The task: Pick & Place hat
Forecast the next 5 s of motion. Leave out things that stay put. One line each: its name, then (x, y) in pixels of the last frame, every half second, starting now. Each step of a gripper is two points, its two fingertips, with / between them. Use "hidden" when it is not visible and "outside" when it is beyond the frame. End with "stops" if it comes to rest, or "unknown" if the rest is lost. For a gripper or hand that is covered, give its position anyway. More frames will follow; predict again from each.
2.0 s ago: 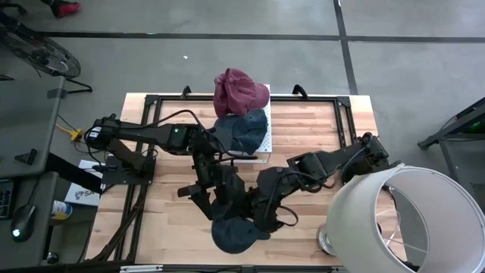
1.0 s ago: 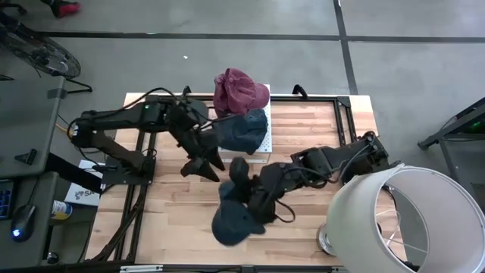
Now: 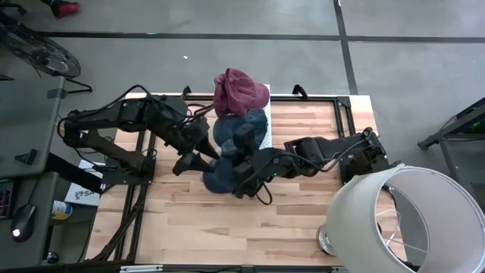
dark blue baseball cap: (226, 171) (224, 174) (221, 173) (222, 172) (223, 168) (228, 153) (233, 138) (237, 126) stops
robot's left gripper: (219, 160)/(215, 172) (222, 150)/(221, 163) (224, 152)/(224, 162) (224, 158)/(224, 158) (222, 155)/(222, 155) (213, 130)/(213, 130) (224, 123)/(224, 123) (233, 116)/(233, 116) (238, 113)/(238, 113) (234, 115)/(234, 115) (234, 110)/(234, 110)
robot's right gripper: (224, 156)/(224, 155) (220, 155)/(219, 153) (217, 151)/(217, 150) (218, 152)/(217, 150) (220, 149)/(222, 136) (246, 109)/(257, 97) (252, 105)/(262, 97) (262, 96)/(272, 88) (265, 94)/(275, 85) (264, 95)/(274, 86) (266, 90)/(276, 82)

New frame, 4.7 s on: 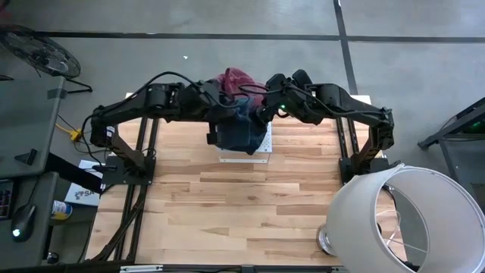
small black plastic piece: hidden hidden hidden hidden (285, 191) (290, 211) (291, 215) stops
robot's left gripper: (233, 112)/(233, 112) (237, 112)/(237, 112) (241, 115)/(241, 115) (244, 121)/(244, 121) (245, 121)/(245, 121) (245, 117)/(245, 124) (246, 113)/(246, 123) (246, 108)/(246, 121) (243, 100)/(244, 114) (228, 91)/(231, 104) (222, 98)/(224, 106)
robot's right gripper: (264, 94)/(273, 86) (270, 87)/(280, 79) (272, 86)/(282, 78) (271, 89)/(280, 81) (270, 91)/(279, 83) (270, 91)/(279, 83) (269, 92)/(279, 83) (269, 92)/(278, 84) (268, 94)/(277, 85) (260, 109)/(263, 102) (245, 117)/(245, 117)

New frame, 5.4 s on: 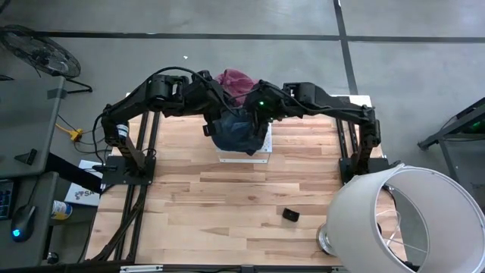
robot's left gripper: (221, 99)/(223, 107) (221, 99)/(223, 107) (221, 99)/(223, 107) (213, 97)/(215, 105) (205, 95)/(208, 103) (197, 100)/(199, 108) (200, 106)/(202, 114) (202, 107)/(205, 115) (198, 105)/(201, 113) (187, 114)/(190, 121) (193, 130)/(195, 135)
robot's right gripper: (249, 116)/(249, 116) (256, 113)/(256, 113) (261, 106)/(261, 106) (261, 101)/(261, 101) (240, 109)/(240, 109) (239, 115)/(239, 115) (250, 121)/(250, 121) (252, 119)/(252, 119) (251, 109)/(251, 109) (273, 120)/(273, 120) (275, 137)/(275, 137)

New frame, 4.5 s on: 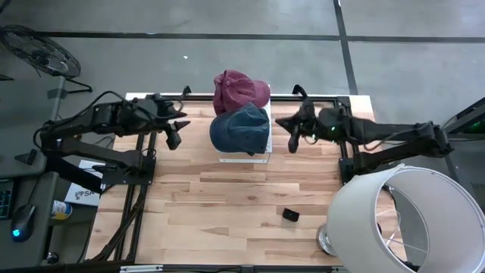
robot's left gripper: (187, 114)/(190, 121) (193, 130)/(195, 135) (186, 132)/(188, 137) (190, 136)/(191, 140) (194, 140)/(195, 144) (193, 137)/(194, 141) (193, 138)/(194, 141) (193, 138)/(194, 141) (192, 136)/(194, 139) (192, 135)/(193, 138) (190, 133)/(193, 137)
robot's right gripper: (273, 120)/(273, 120) (275, 137)/(275, 137) (280, 141)/(280, 141) (286, 141)/(286, 141) (287, 142)/(287, 142) (283, 144)/(283, 144) (281, 141)/(281, 141) (292, 137)/(292, 137) (301, 137)/(301, 137) (302, 136)/(302, 136) (301, 141)/(301, 141)

